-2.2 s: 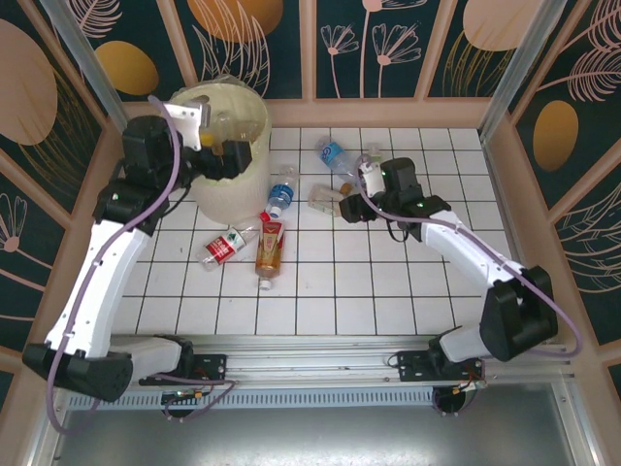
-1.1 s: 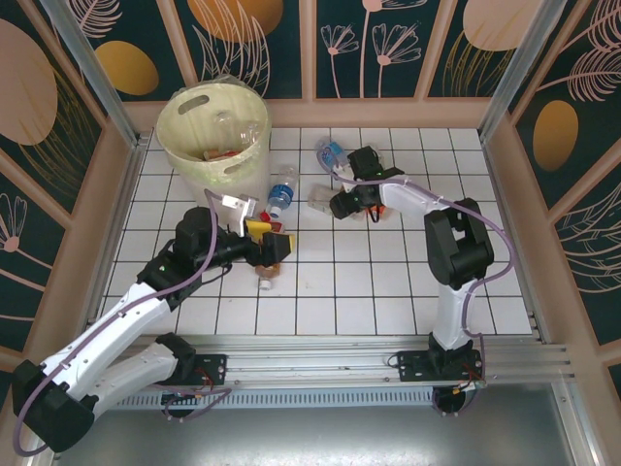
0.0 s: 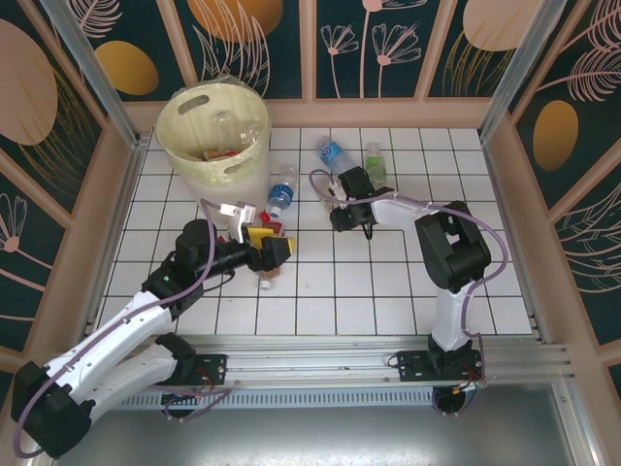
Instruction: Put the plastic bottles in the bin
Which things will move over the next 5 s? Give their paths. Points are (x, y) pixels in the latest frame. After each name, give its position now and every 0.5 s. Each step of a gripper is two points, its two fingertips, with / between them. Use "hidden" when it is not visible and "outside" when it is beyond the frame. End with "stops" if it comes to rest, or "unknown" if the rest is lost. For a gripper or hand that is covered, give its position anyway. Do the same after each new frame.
clear bottle with white cap: (335, 206) (334, 205) (322, 216) (318, 226) (313, 235) (313, 207) (282, 146) (237, 115) (207, 119) (202, 134) (202, 148)
robot's left gripper: (274, 232)/(294, 240) (291, 238)/(310, 238) (301, 229)/(318, 220) (307, 226)/(321, 218) (307, 227)/(318, 221) (308, 194)/(321, 190) (275, 127)/(293, 124) (206, 84)/(226, 78) (191, 104)/(212, 100) (183, 114)/(208, 112) (184, 115)/(222, 111)
robot's right gripper: (338, 221)/(349, 216) (339, 225)/(350, 221) (325, 249)/(335, 243) (320, 265)/(330, 258) (318, 267)/(330, 259) (320, 263)/(343, 247) (334, 247)/(361, 234) stops

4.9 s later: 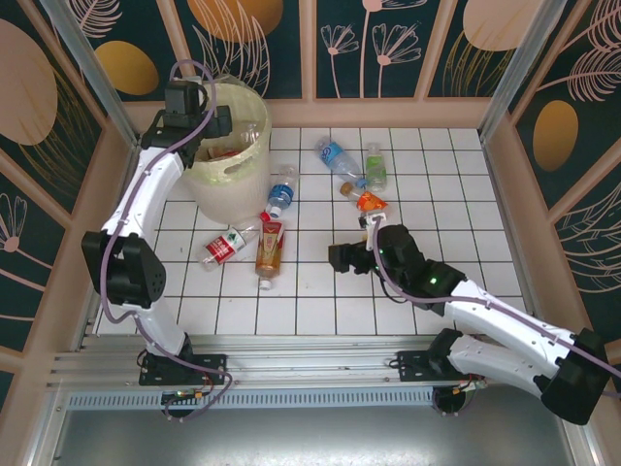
orange-label bottle: (367, 202) (367, 202) (367, 202) (367, 202) (364, 203) (362, 205) (359, 206) (340, 206) (322, 223) (317, 235) (312, 227)
robot's left gripper: (183, 118)/(220, 115) (187, 108)/(223, 106) (241, 165)/(264, 173) (295, 221)/(314, 230) (313, 233)/(333, 242) (314, 232)/(334, 241) (314, 233)/(334, 241) (307, 237)/(327, 237) (304, 228)/(321, 223) (306, 225)/(317, 220) (310, 230)/(320, 226)
robot's right gripper: (333, 247)/(362, 239) (343, 225)/(371, 219) (350, 209)/(379, 204) (359, 202)/(385, 197) (358, 210)/(379, 203) (358, 213)/(376, 207) (356, 222)/(373, 217) (343, 217)/(360, 212) (316, 247)/(329, 239) (312, 264)/(322, 255) (311, 259)/(322, 250)

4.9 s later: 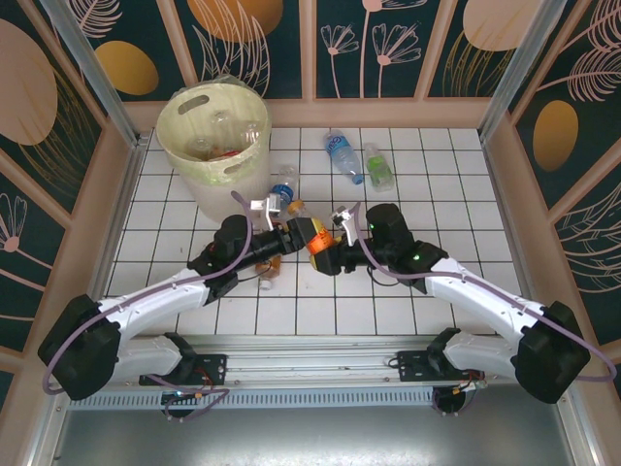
orange-label bottle: (316, 236) (296, 190) (276, 144) (256, 98) (223, 107) (225, 147) (222, 148) (219, 150) stops
robot's left gripper: (309, 229)/(320, 224) (308, 228)/(317, 224) (295, 160)/(310, 159) (239, 88)/(262, 87) (205, 95)/(229, 93) (219, 118)/(244, 117) (213, 113)/(243, 111) (222, 126)/(254, 129) (272, 197)/(295, 202) (289, 224)/(305, 228) (301, 229)/(315, 234)
robot's right gripper: (311, 259)/(322, 250) (307, 260)/(324, 247) (322, 256)/(340, 238) (337, 248)/(359, 229) (342, 246)/(367, 229) (343, 245)/(369, 229) (344, 237)/(372, 226) (361, 202)/(387, 199) (370, 178)/(395, 177) (368, 168)/(392, 166) (373, 172)/(394, 171)

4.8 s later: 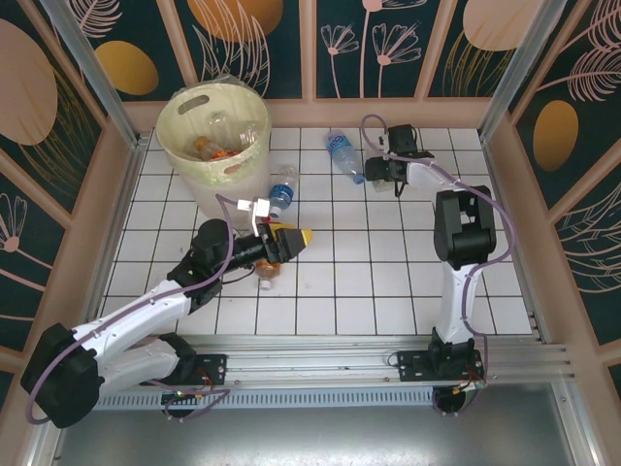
green-label bottle: (378, 168) (377, 168) (375, 170) (374, 181) (360, 194) (344, 208) (336, 223) (335, 220) (305, 124) (267, 120) (229, 115)
robot's left gripper: (297, 228)/(311, 233) (306, 233)/(319, 237) (309, 236)/(324, 239) (310, 234)/(326, 237) (315, 230)/(331, 232) (329, 218)/(338, 221) (334, 212)/(335, 218) (332, 209)/(334, 213) (287, 114)/(308, 118) (228, 90)/(255, 94) (201, 107)/(229, 109)
robot's right gripper: (372, 171)/(394, 170) (373, 176)/(391, 175) (371, 180)/(386, 178) (370, 188)/(386, 187) (359, 208)/(374, 207) (349, 227)/(357, 224) (343, 240)/(347, 238) (342, 242)/(349, 236) (355, 247)/(367, 230) (364, 243)/(380, 221) (364, 243)/(383, 223)

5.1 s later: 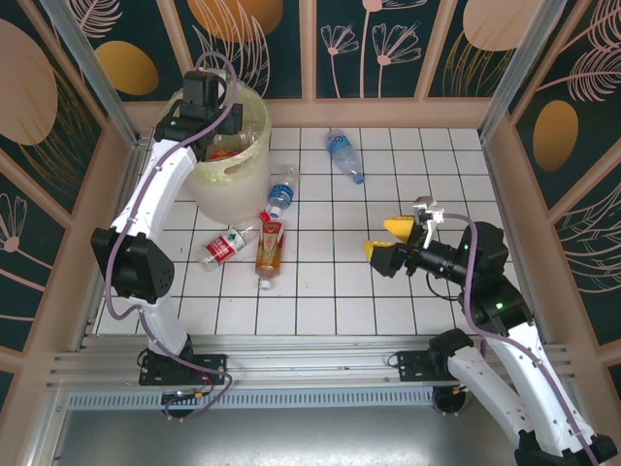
light-blue-label bottle with blue cap: (344, 156) (344, 156) (344, 156) (344, 156) (344, 156) (344, 154) (347, 153) (346, 166) (325, 192) (312, 207) (311, 211)
robot's left gripper: (202, 109)/(231, 112) (199, 105)/(238, 104) (222, 136)/(252, 140) (272, 216)/(291, 220) (287, 242)/(302, 245) (290, 248)/(308, 250) (292, 248)/(310, 249) (297, 240)/(314, 235) (311, 227)/(326, 220) (319, 219)/(329, 213) (313, 216)/(323, 209)
robot's right gripper: (364, 243)/(383, 224) (364, 244)/(381, 225) (356, 222)/(375, 217) (353, 193)/(374, 190) (355, 173)/(371, 170) (353, 175)/(366, 172) (354, 177)/(362, 175) (352, 197)/(360, 196) (339, 228)/(344, 226) (332, 253)/(337, 250) (327, 257)/(332, 254)

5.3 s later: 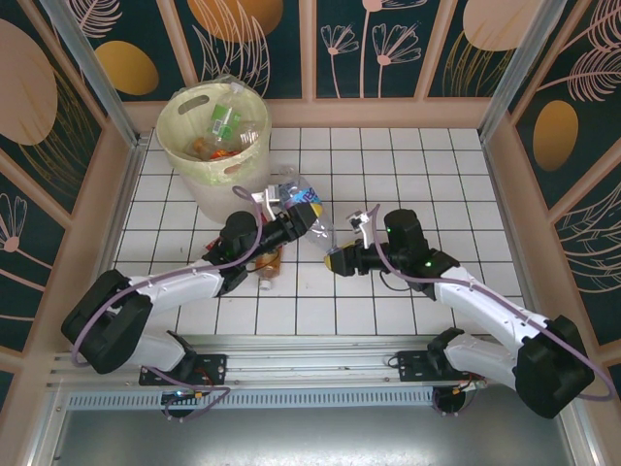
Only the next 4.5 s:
light-blue-label bottle with blue cap: (310, 213) (305, 165) (262, 126) (239, 110) (245, 122) stops
amber bottle with red and gold label: (270, 252) (270, 252) (270, 252) (270, 252) (270, 252) (270, 252) (275, 252) (288, 250) (301, 249) (310, 239)
robot's left gripper: (312, 213)/(320, 208) (300, 159)/(316, 158) (236, 84)/(266, 87) (218, 101)/(249, 107) (216, 100)/(256, 106) (210, 138)/(248, 142) (213, 197)/(243, 196) (211, 205)/(241, 203) (223, 213)/(250, 211) (260, 229)/(277, 228)
robot's right gripper: (325, 260)/(334, 254) (333, 258)/(347, 243) (336, 252)/(352, 236) (339, 252)/(355, 237) (315, 258)/(335, 251) (282, 263)/(304, 261) (257, 265)/(283, 264) (260, 263)/(286, 262) (289, 264)/(310, 261) (305, 257)/(324, 251)

